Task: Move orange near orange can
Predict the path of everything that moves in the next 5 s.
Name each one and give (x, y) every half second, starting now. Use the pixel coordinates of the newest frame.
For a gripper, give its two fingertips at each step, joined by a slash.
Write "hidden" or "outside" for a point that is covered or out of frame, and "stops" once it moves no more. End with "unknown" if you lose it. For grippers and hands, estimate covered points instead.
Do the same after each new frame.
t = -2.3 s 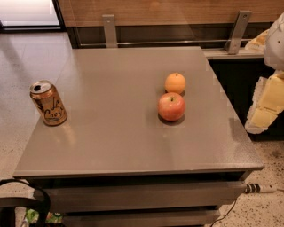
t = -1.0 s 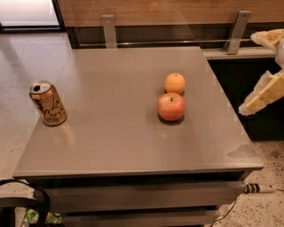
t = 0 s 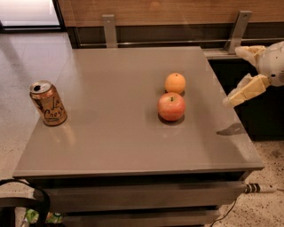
orange: (175, 84) (175, 84) (175, 84) (175, 84) (175, 84) (175, 84) (175, 84) (175, 84) (176, 81) (175, 80) (174, 76)
red apple: (171, 107) (171, 107) (171, 107) (170, 107) (168, 107) (165, 106) stops
robot gripper with yellow fingers: (225, 103)/(237, 51) (214, 98)/(229, 51) (209, 96)/(224, 51) (204, 96)/(218, 52) (193, 96)/(206, 55) (182, 97)/(194, 58) (177, 96)/(188, 58) (174, 95)/(185, 60) (170, 86)/(176, 68) (169, 86)/(174, 68) (167, 82)/(173, 64)

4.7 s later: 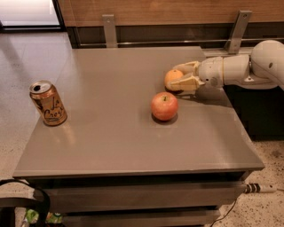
orange: (175, 80) (173, 74) (172, 68) (164, 66) (146, 74) (128, 82) (110, 90) (101, 92) (99, 94) (89, 103) (79, 111)
robot gripper with yellow fingers: (168, 86)/(174, 68) (166, 80)/(172, 61) (165, 74)/(170, 55) (157, 73)/(162, 53) (140, 82)/(143, 60) (122, 90)/(124, 68) (104, 99)/(105, 76) (96, 103)/(96, 78) (93, 104)/(94, 80) (83, 113)/(83, 89) (73, 121)/(73, 98)

